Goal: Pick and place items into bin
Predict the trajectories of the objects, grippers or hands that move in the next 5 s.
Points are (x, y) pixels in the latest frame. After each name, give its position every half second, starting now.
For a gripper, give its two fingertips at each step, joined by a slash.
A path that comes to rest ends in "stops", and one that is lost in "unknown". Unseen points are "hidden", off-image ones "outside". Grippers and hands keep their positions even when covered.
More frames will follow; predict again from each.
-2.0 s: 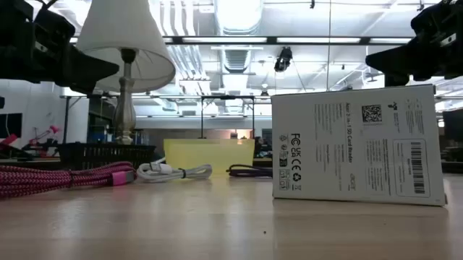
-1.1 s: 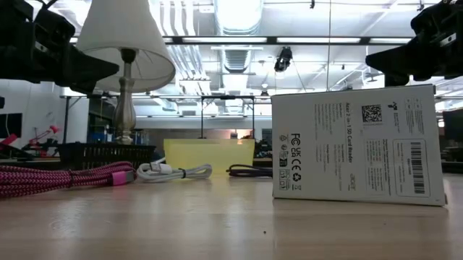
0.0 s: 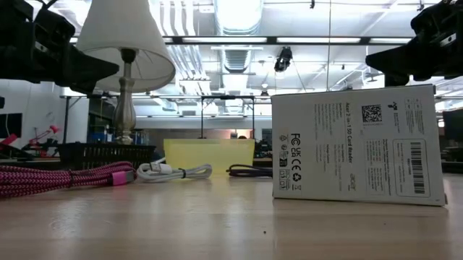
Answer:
robot's left gripper: (117, 77)/(117, 77) (117, 77)/(117, 77) (118, 77)/(118, 77) (123, 60)/(123, 60) (125, 50)/(125, 48) (139, 61)/(142, 44) (170, 37)/(174, 21) (187, 33)/(193, 21) (186, 19)/(192, 8) stops
robot's right gripper: (364, 61)/(364, 61) (364, 61)/(364, 61) (364, 62)/(364, 62) (363, 37)/(363, 37) (365, 24)/(365, 25) (358, 38)/(354, 52) (366, 49)/(364, 56) (373, 54)/(369, 62) (367, 99)/(362, 102) (355, 110)/(343, 113) (362, 154)/(345, 154)

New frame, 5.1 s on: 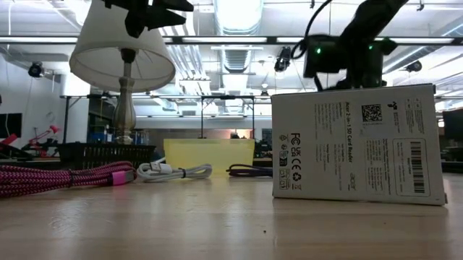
teal coiled cable: hidden hidden hidden (289, 82) (279, 26) (271, 23) (278, 19) (278, 19) (275, 23) (271, 27) (258, 42)
robot's left gripper: (185, 19)/(190, 8) (185, 19)/(190, 9) (185, 19)/(190, 8) (186, 19)/(192, 8) (188, 18)/(193, 5) (225, 19)/(230, 2) (251, 29)/(258, 13) (274, 30)/(282, 13) (274, 32)/(279, 19) (275, 29)/(276, 27) (250, 44)/(251, 43)
robot's right gripper: (365, 165)/(348, 163) (355, 177)/(341, 175) (346, 171)/(346, 171) (298, 105)/(298, 105) (273, 10)/(273, 10) (267, 12)/(267, 12) (271, 3)/(271, 3) (271, 2)/(271, 3) (271, 2)/(271, 3) (272, 2)/(270, 7) (273, 16)/(270, 24)

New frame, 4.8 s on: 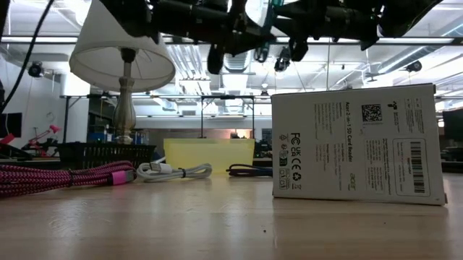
teal coiled cable: (268, 30) (241, 61) (214, 93) (201, 115) (190, 134) (188, 164) (187, 166) (187, 166) (186, 166) (184, 166) (188, 167)
dark blue coiled cable: (257, 171) (257, 171) (257, 171) (257, 171) (257, 171) (257, 171) (257, 171) (257, 171) (257, 171) (257, 171) (264, 160)
robot's left gripper: (264, 40)/(265, 39) (232, 70)/(232, 70) (209, 99)/(210, 98) (202, 123)/(203, 123) (191, 129)/(195, 128) (214, 118)/(222, 115) (257, 82)/(259, 78) (247, 127)/(247, 125) (246, 157)/(247, 157) (242, 165)/(243, 167) (248, 160)/(248, 160)
robot's right gripper: (272, 12)/(270, 20) (273, 24)/(271, 31) (274, 31)/(272, 37) stops

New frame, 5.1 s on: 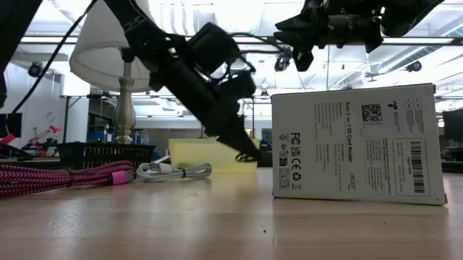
dark blue coiled cable: (266, 157) (281, 113) (242, 123) (208, 126) (210, 168) stops
white coiled cable: (174, 172) (174, 172) (174, 172) (174, 172) (174, 172) (174, 172) (174, 172) (173, 172) (171, 171) (192, 152) (223, 116)
robot's left gripper: (255, 151)/(255, 151) (266, 105)/(266, 105) (222, 117)/(222, 117) (194, 121)/(194, 121) (187, 123)/(191, 123) (211, 120)/(217, 117) (182, 126)/(188, 119) (183, 158)/(189, 155) (187, 174)/(192, 173) (200, 161)/(200, 161) (254, 99)/(255, 99)
robot's right gripper: (275, 29)/(273, 34) (275, 28)/(273, 34) (275, 28)/(273, 34) (275, 29)/(273, 35) (275, 29)/(273, 35) (275, 29)/(273, 35) (277, 39)/(275, 45) (277, 40)/(276, 46) (277, 40)/(276, 46) (277, 40)/(276, 46) (279, 45)/(278, 51)

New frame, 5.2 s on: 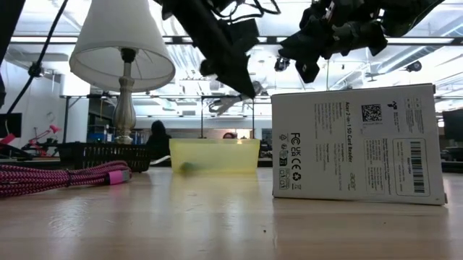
pink braided cable: (57, 178) (57, 178) (57, 178) (57, 178) (57, 178) (58, 179) (60, 179) (121, 163) (215, 129) (226, 110) (222, 146)
robot's left gripper: (246, 93)/(247, 93) (233, 99)/(235, 99) (230, 101)/(235, 101) (212, 100)/(216, 93) (146, 109)/(153, 105) (74, 148)/(85, 148) (64, 178)/(76, 178) (122, 163)/(123, 162) (236, 116)/(237, 116) (227, 94)/(227, 94) (221, 104)/(231, 102)

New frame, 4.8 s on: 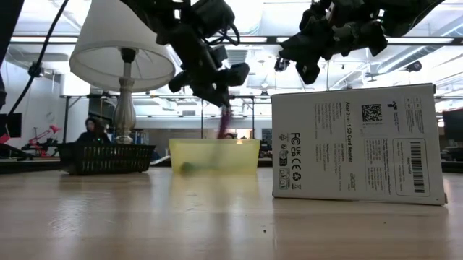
pink braided cable: (221, 134) (221, 151) (220, 161) stops
white charger block: hidden hidden hidden hidden hidden hidden hidden (65, 116) (78, 124) (80, 129) hidden
robot's left gripper: (219, 102)/(224, 101) (232, 92)/(240, 77) (84, 37)/(70, 1) outside outside outside outside (74, 109)/(77, 112) (81, 119)/(85, 124) (81, 122)/(87, 129) (85, 115)/(96, 126)

